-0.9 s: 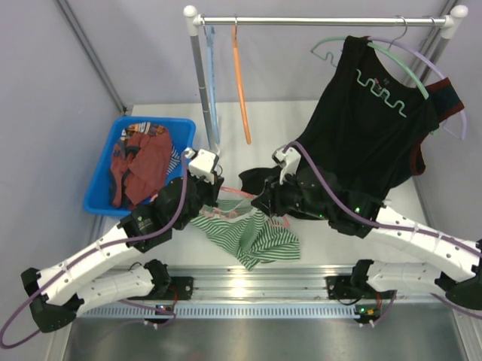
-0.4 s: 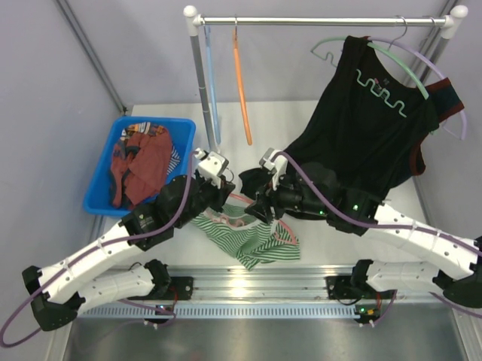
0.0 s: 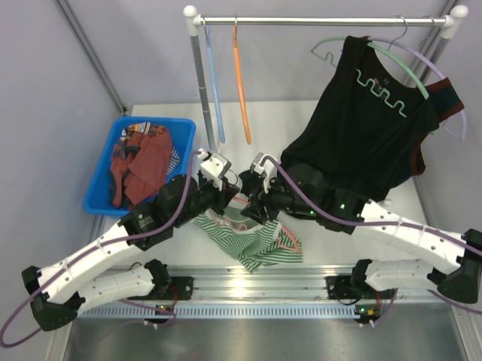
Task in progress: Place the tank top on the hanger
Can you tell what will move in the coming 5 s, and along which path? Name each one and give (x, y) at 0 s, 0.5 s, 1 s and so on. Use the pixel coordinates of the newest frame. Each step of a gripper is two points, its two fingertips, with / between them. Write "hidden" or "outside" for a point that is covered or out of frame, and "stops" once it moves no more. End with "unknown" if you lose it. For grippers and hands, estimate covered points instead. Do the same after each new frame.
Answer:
green and white striped tank top: (249, 238) (250, 238) (252, 231) (263, 222) (273, 212) (283, 201) (293, 189) (300, 166) (307, 145) (314, 125) (314, 120)
pink hanger: (251, 216) (252, 216) (260, 205) (270, 192) (283, 179) (301, 165) (320, 150) (327, 123) (334, 99) (341, 78) (339, 75)
robot's left gripper: (238, 188)/(238, 188) (238, 186)/(240, 187) (228, 170)/(237, 176) (213, 164)/(223, 169) (211, 165)/(221, 170) (211, 164)/(220, 170) (211, 164)/(220, 169) (211, 162)/(221, 168) (208, 159)/(218, 166) (205, 160)/(216, 166) (203, 159)/(214, 166)
robot's right gripper: (241, 212)/(248, 201) (244, 209)/(245, 207) (258, 199)/(260, 198) (273, 192)/(275, 190) (294, 180)/(296, 178) (306, 179)/(309, 177) (328, 151)/(330, 150) (337, 101)/(340, 100) (335, 93)/(338, 92) (354, 73)/(357, 73) (349, 64)/(352, 63)

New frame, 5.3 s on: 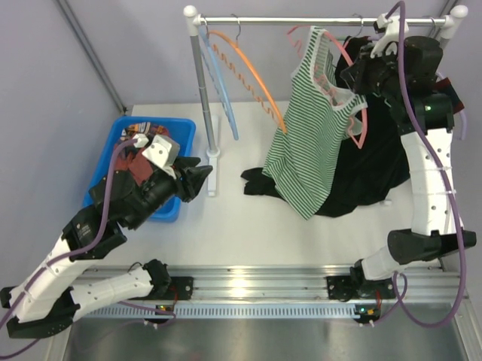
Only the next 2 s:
robot's left gripper: (201, 159)/(212, 166) (200, 159)/(211, 166) (204, 162)/(215, 169) (205, 164)/(216, 170) (210, 179)/(220, 185)
robot's right gripper: (343, 72)/(346, 72) (342, 74)/(350, 73) (349, 76)/(377, 71) (339, 130)/(366, 122) (323, 187)/(347, 184)

